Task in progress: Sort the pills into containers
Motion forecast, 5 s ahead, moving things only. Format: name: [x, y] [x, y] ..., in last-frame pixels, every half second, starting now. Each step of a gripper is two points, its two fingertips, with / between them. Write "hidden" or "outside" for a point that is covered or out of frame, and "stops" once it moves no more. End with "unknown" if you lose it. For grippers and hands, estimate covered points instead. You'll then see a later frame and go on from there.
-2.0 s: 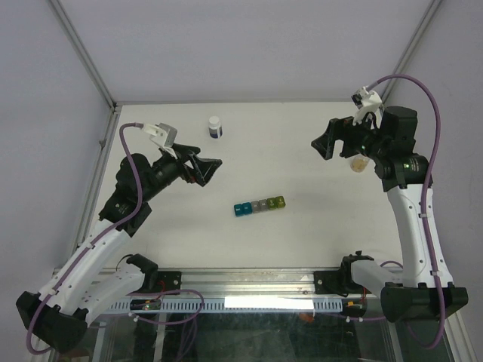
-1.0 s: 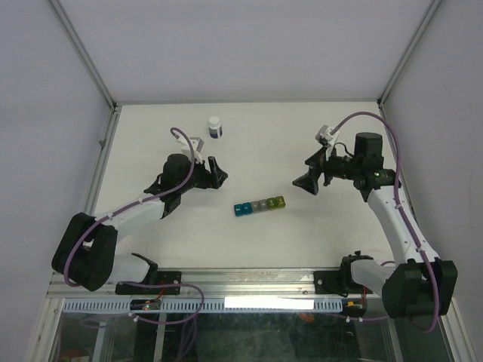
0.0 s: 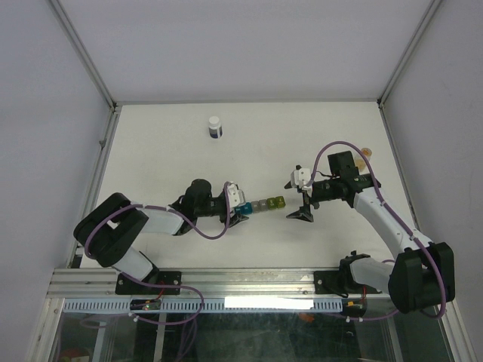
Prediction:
multicolored pill organizer: [260, 206] [263, 208] [278, 221] [285, 222] [287, 222] [287, 222] [288, 222] [288, 221] [288, 221] [288, 220] [288, 217]
robot's left gripper: [244, 199]/[248, 217] [246, 205]/[249, 218] [262, 217]/[263, 228] [271, 219]/[272, 229] [273, 219]/[274, 229] [273, 219]/[274, 229] [273, 219]/[274, 229] [273, 218]/[274, 229] [274, 218]/[275, 229] [274, 217]/[275, 228] [273, 210]/[277, 228]
robot's right gripper: [286, 216]/[284, 188] [286, 216]/[284, 189] [288, 226]/[284, 199] [293, 233]/[287, 210] [289, 230]/[286, 215] [289, 226]/[287, 216] [289, 225]/[288, 216] [289, 214]/[290, 203] [292, 204]/[295, 195] [291, 207]/[294, 200] [296, 198]/[302, 184]

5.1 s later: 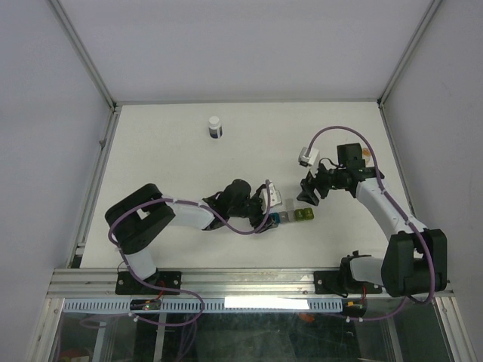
white pill bottle with blue label: [215, 128] [215, 128] [215, 128] [215, 128] [215, 128] [220, 133] [258, 171] [264, 182] [265, 187] stops
white bottle cap: [214, 121] [214, 121] [214, 121] hidden hidden hidden hidden hidden hidden [266, 180] [266, 180]
robot's left gripper: [273, 206]/[278, 226] [246, 162]/[257, 177] [219, 141]/[233, 147] [202, 118]/[221, 117] [204, 123]/[224, 124] [215, 126]/[225, 128] [254, 163]/[261, 173] [266, 176]/[270, 186] [264, 177]/[273, 194] [250, 175]/[263, 196] [235, 173]/[251, 191]
robot's right gripper: [297, 197]/[304, 183] [304, 183]/[315, 165] [309, 179]/[322, 162] [310, 174]/[322, 159] [308, 175]/[320, 161] [308, 176]/[319, 162] [306, 180]/[316, 166] [304, 185]/[313, 170] [300, 190]/[308, 174] [292, 195]/[299, 174] [281, 187]/[285, 164]

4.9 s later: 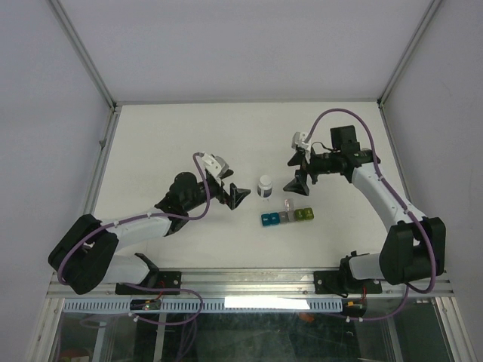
robot's left gripper: [234, 172]/[251, 191] [244, 180]/[257, 195] [232, 190]/[247, 205] [231, 190]/[246, 205] [234, 192]/[248, 212] [250, 176]/[265, 199] [256, 177]/[269, 196] [258, 179]/[269, 197] [262, 186]/[269, 198] [258, 189]/[265, 201] [257, 190]/[263, 202]
robot's right gripper: [283, 188]/[287, 164] [277, 188]/[282, 166] [258, 187]/[265, 166] [264, 186]/[269, 174] [264, 188]/[267, 180] [269, 184]/[270, 176] [267, 186]/[267, 178] [267, 187]/[267, 179] [267, 188]/[267, 180] [273, 188]/[273, 173] [265, 195]/[268, 184]

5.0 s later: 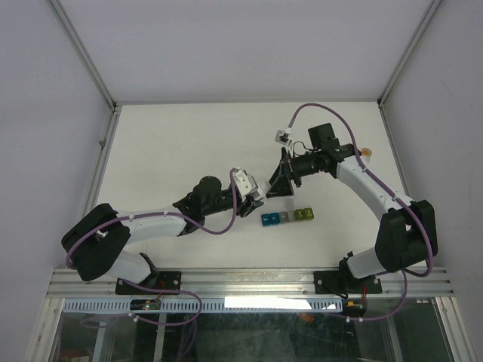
robot's left gripper: [257, 190]/[263, 202] [258, 190]/[264, 202] [259, 192]/[264, 205] [261, 198]/[262, 210] [261, 194]/[265, 206] [261, 190]/[265, 203] [261, 191]/[265, 204] [266, 197]/[268, 210] stops
robot's right gripper: [266, 195]/[269, 184] [264, 192]/[266, 187] [265, 194]/[265, 187] [267, 200]/[261, 182] [268, 184]/[273, 171] [259, 192]/[265, 182] [263, 191]/[266, 184] [271, 199]/[264, 186] [278, 199]/[273, 170] [267, 196]/[274, 182] [266, 194]/[269, 188]

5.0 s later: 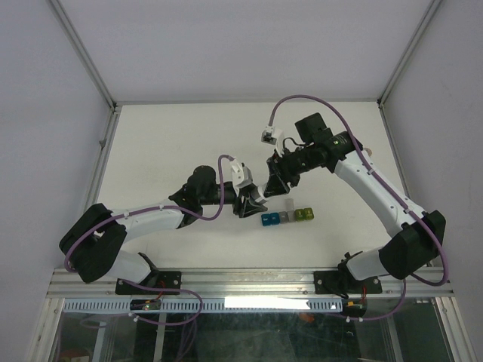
white bottle cap: [266, 190] [268, 193] [268, 193] [268, 193] [268, 193] [268, 193] [269, 193] [269, 193] [269, 193] [273, 191] [277, 189]
robot's right gripper: [265, 195]/[269, 187] [269, 196]/[268, 186] [273, 201]/[264, 186] [276, 207]/[271, 178] [266, 201]/[273, 185] [266, 198]/[269, 192] [269, 200]/[268, 190] [272, 199]/[264, 189] [272, 199]/[265, 189] [274, 196]/[268, 186] [275, 197]/[269, 186]

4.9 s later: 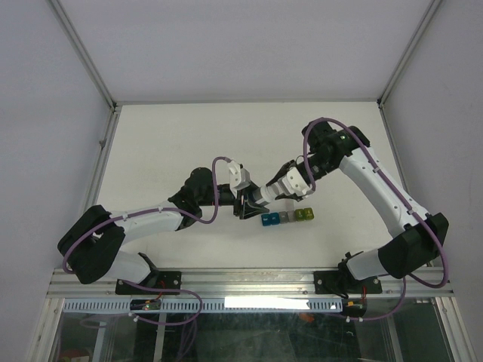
white pill bottle with blue label: [261, 196] [260, 199] [258, 201] [254, 199] [249, 199] [246, 199] [246, 198] [252, 198] [260, 200] [264, 201] [266, 201]
white bottle cap: [275, 189] [286, 184] [296, 173] hidden [312, 174] [312, 174] [312, 174] [312, 174] hidden hidden hidden
robot's left gripper: [267, 195]/[269, 209] [263, 200]/[265, 213] [261, 202]/[263, 215] [258, 198]/[261, 211] [253, 199]/[256, 213] [251, 199]/[255, 212] [251, 198]/[255, 211] [252, 199]/[256, 212] [265, 201]/[266, 214] [270, 206]/[269, 218] [270, 207]/[269, 218]
robot's right gripper: [275, 197]/[268, 187] [285, 193]/[279, 182] [289, 180]/[288, 169] [298, 166]/[302, 160] [309, 168]/[316, 164] [309, 174]/[321, 170] [305, 171]/[322, 163] [294, 170]/[303, 151] [282, 199]/[275, 168] [276, 207]/[264, 181] [269, 209]/[261, 195]

